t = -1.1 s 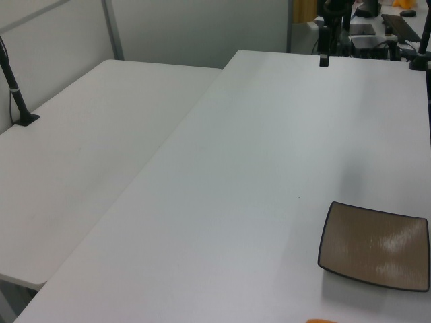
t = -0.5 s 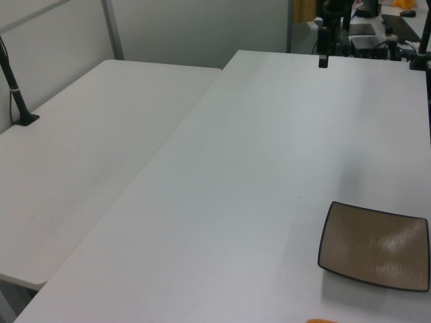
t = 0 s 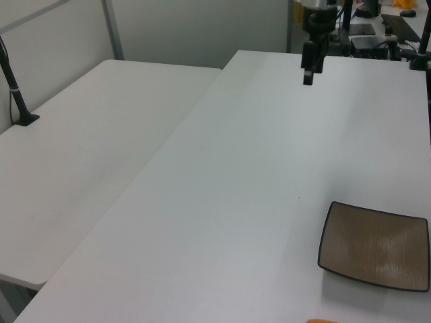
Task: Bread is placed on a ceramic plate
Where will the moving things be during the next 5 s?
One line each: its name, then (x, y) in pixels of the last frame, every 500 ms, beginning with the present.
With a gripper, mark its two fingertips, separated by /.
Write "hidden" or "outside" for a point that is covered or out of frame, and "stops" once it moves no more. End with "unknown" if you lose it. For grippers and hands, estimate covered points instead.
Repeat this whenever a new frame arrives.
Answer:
orange bread piece: (323, 322) (323, 322) (323, 322) (323, 322) (323, 322) (323, 322) hidden (333, 263) (354, 231) (355, 242) (370, 239)
gripper: (318, 74)/(308, 85) (306, 115)/(295, 128) (314, 204)/(306, 231) (339, 271)/(339, 309) (338, 303)/outside outside outside (331, 257)/(330, 271) (354, 219)/(358, 238) (356, 208)/(363, 245) (342, 172)/(341, 202)

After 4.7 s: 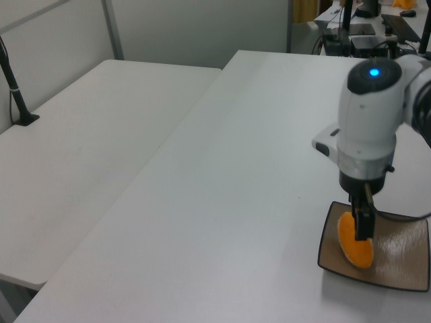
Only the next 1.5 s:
orange bread piece: (356, 240) (381, 238) stops
gripper: (353, 203)/(360, 239) (332, 139)/(330, 164) (321, 82)/(312, 97) (323, 61)/(311, 72)

